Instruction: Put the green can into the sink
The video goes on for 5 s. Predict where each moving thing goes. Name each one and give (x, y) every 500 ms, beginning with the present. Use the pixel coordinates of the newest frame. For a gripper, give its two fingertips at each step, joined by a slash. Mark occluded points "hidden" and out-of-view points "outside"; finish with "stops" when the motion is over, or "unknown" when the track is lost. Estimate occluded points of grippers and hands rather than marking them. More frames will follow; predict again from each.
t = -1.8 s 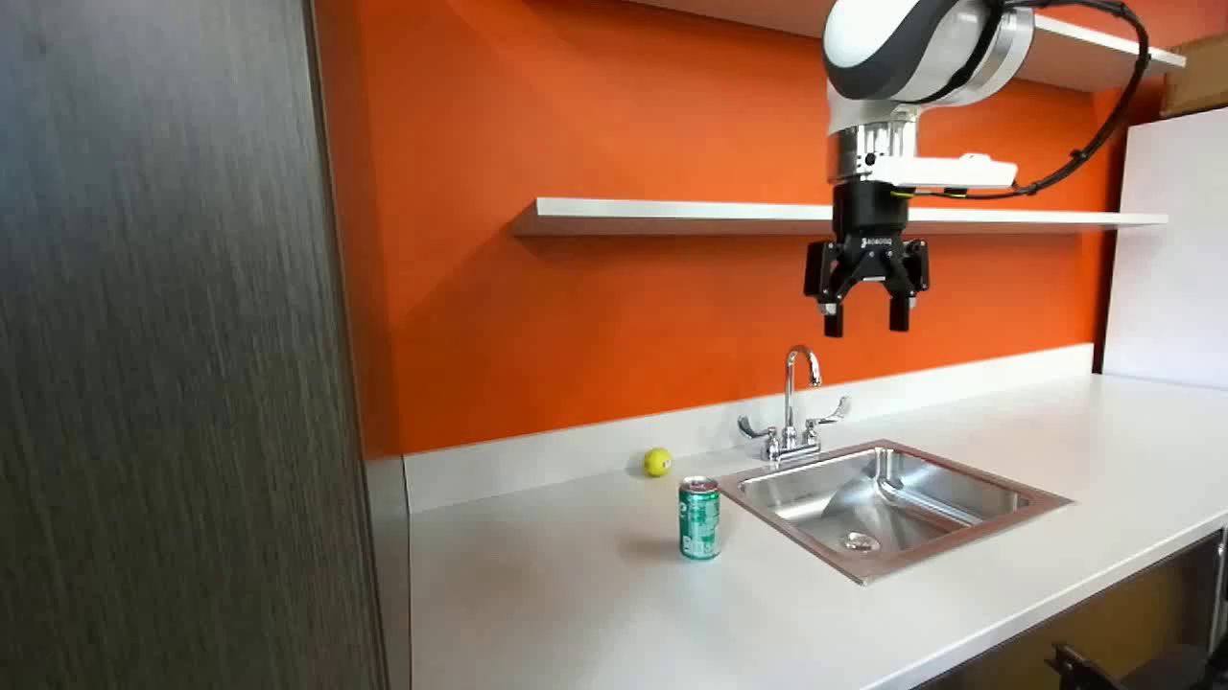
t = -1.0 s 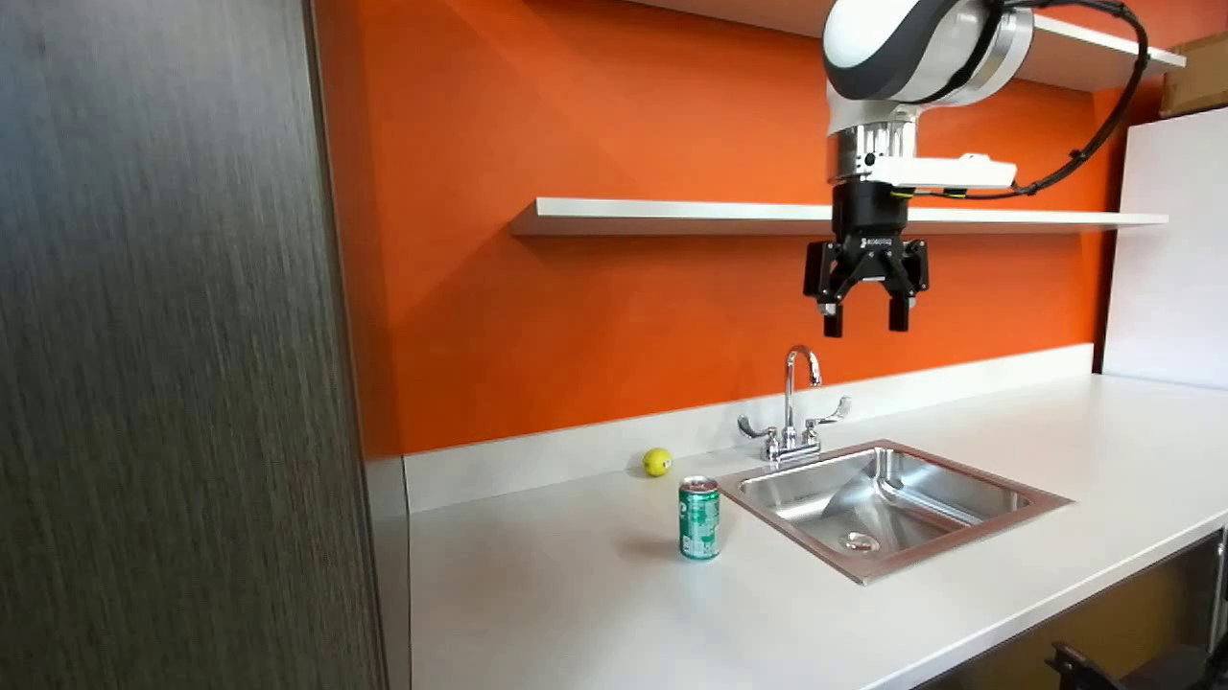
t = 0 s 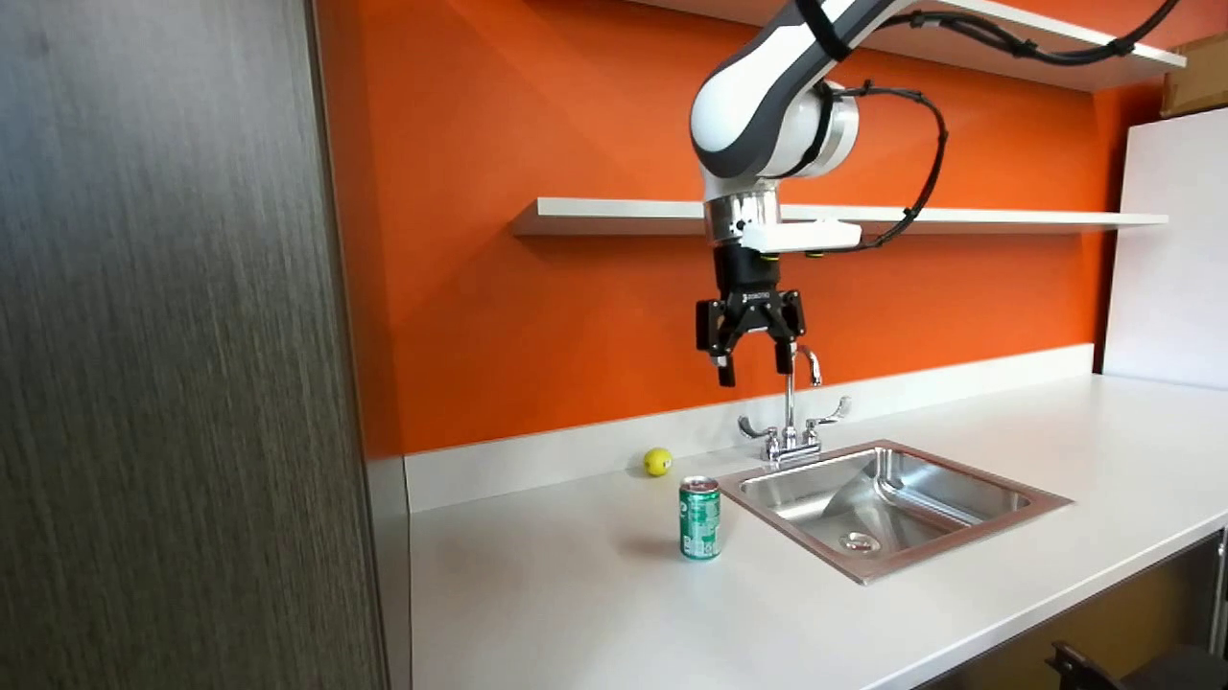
green soda can: (698, 517) (698, 517) (698, 517) (698, 517) (698, 517) (698, 517) (698, 517) (698, 517) (698, 517) (700, 516) (709, 492)
gripper: (783, 372)/(733, 384) (751, 414)/(699, 425) (734, 445)/(678, 456) (724, 472)/(667, 483) (734, 484)/(677, 495) (733, 488)/(675, 499) (729, 492)/(671, 502) (728, 494)/(671, 504) (726, 499)/(673, 508) (719, 504)/(681, 511) (721, 476)/(683, 481)

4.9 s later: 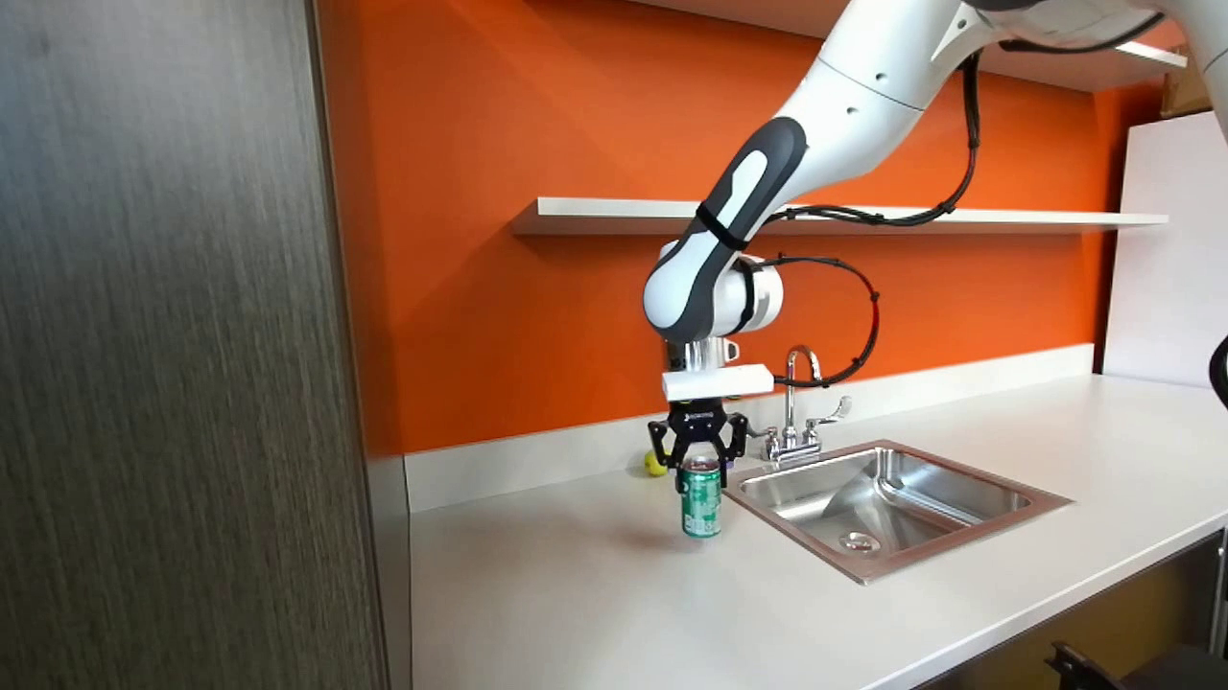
green soda can: (700, 496) (732, 481) (763, 466) (805, 472) (847, 486) (853, 507) (848, 522) (843, 532) stops
gripper: (720, 487)/(683, 493) (728, 455)/(690, 459) (772, 451)/(734, 454) (835, 463)/(796, 463) (870, 480)/(830, 476) (878, 504)/(839, 498) (870, 521)/(832, 515) (863, 534)/(826, 528) stops

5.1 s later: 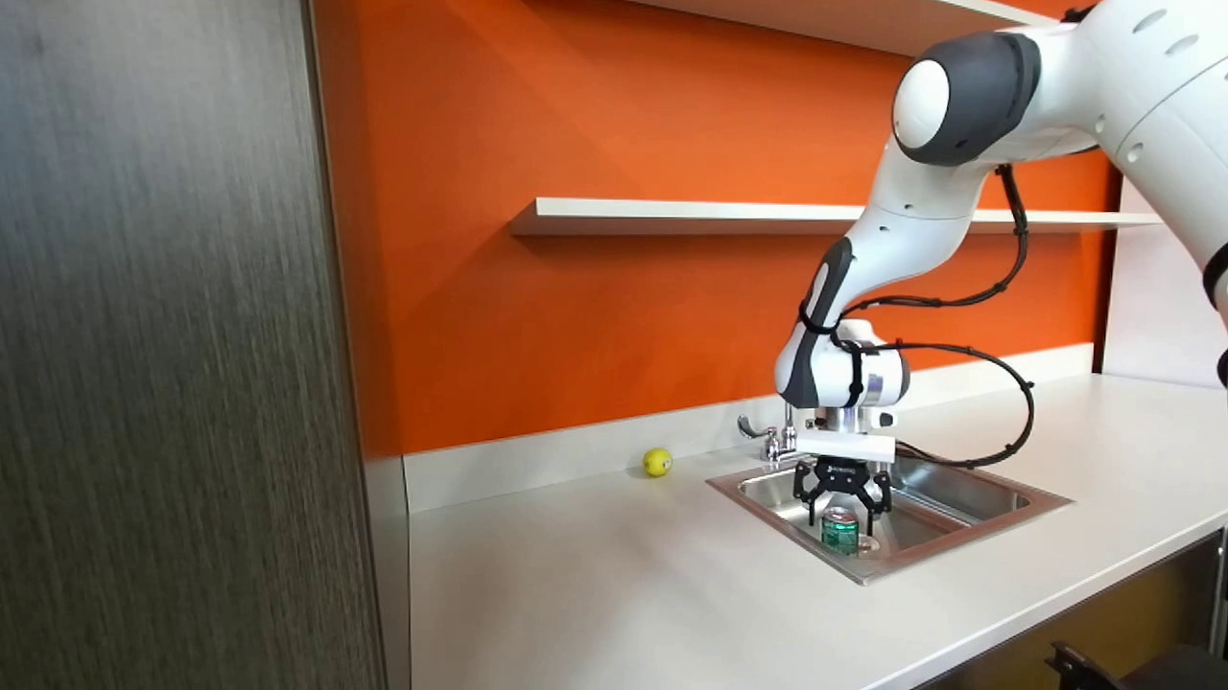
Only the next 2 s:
gripper: (868, 534)/(816, 527) (872, 508)/(817, 501) (865, 478)/(811, 479) (838, 462)/(788, 472) (837, 469)/(786, 485)

